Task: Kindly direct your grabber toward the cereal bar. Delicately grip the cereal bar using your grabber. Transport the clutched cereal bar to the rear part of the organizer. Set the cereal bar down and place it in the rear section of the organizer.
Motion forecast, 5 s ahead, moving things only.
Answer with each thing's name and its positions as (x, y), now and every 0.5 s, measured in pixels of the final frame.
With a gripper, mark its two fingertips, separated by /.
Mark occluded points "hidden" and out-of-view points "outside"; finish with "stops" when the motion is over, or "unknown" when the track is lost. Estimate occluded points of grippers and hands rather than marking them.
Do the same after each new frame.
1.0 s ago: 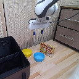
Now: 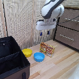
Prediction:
yellow granola bar box: (47, 50) (47, 50) (47, 50) (47, 50) (47, 50) (48, 50) (49, 45) (49, 36) (49, 29) (49, 26) (47, 23)
gripper: (48, 34)/(42, 35) (49, 37)/(43, 38) (50, 40)/(44, 41) (51, 44)/(45, 45) (51, 47)/(46, 48) (49, 48)/(48, 49) (51, 43)/(49, 43) (52, 34)/(50, 34) (49, 27)/(47, 28) (50, 24)/(48, 24) (48, 22)/(46, 21)

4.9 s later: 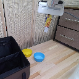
yellow granola bar box: (48, 23) (41, 24) (33, 24) (27, 25) (22, 25) (16, 24) (11, 22) (7, 24) (6, 36) (7, 51) (7, 60)
gripper: (49, 22)/(47, 21) (43, 22)/(41, 22) (36, 23)/(34, 22) (30, 23)/(27, 22) (25, 23)/(22, 23) (17, 23)/(15, 22) (12, 18)/(10, 17) (8, 20)/(6, 19) (1, 31)/outside (3, 41)/(1, 40) unknown

